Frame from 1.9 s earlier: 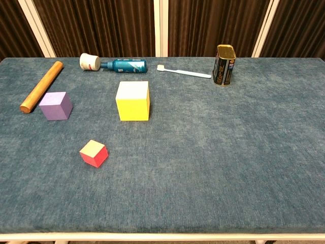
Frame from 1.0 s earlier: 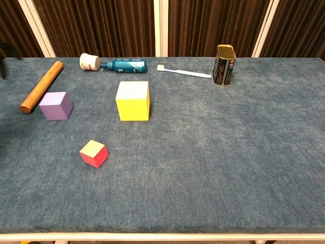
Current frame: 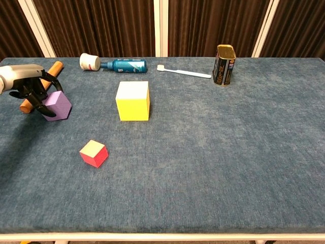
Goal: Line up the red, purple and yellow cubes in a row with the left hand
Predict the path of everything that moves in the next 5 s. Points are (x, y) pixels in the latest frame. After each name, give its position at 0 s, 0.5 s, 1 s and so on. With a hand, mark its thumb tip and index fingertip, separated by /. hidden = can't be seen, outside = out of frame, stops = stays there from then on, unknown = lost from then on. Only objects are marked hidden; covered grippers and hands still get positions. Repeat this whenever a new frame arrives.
purple cube: (56, 106) (72, 98) (89, 99) (97, 102) (101, 103) (102, 104) (107, 104) (114, 104) stops
left robot hand: (55, 115)/(62, 92) (73, 107)/(77, 84) (91, 108)/(95, 85) (100, 110)/(103, 87) (95, 108)/(104, 78) (71, 100)/(83, 63) (95, 104)/(107, 70) (103, 105)/(115, 70) (89, 98)/(102, 62) (85, 133)/(110, 106) (89, 158)/(113, 132)

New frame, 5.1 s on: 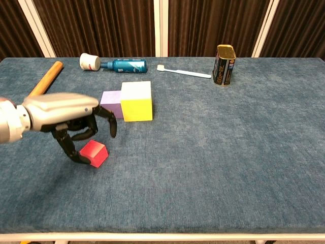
red cube: (94, 153) (92, 155) (84, 143) (65, 115) (76, 104) (81, 106) (86, 107) (87, 108) (87, 108) (88, 108) (91, 108)
left robot hand: (90, 163)/(113, 137) (93, 166)/(105, 149) (86, 152)/(95, 137) (69, 121)/(75, 108) (81, 109)/(85, 98) (87, 111)/(90, 100) (91, 112)/(95, 99) (77, 104)/(86, 82) (64, 101)/(76, 71) (79, 104)/(92, 74) (84, 105)/(95, 76)

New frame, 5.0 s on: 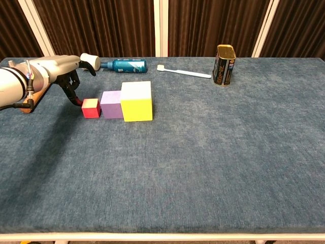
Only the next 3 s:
red cube: (91, 108) (95, 108) (94, 109) (97, 109) (100, 109) stops
left robot hand: (84, 105)/(95, 76) (87, 105)/(97, 76) (86, 106)/(95, 76) (89, 108)/(100, 79) (89, 106)/(101, 75) (79, 101)/(90, 64) outside

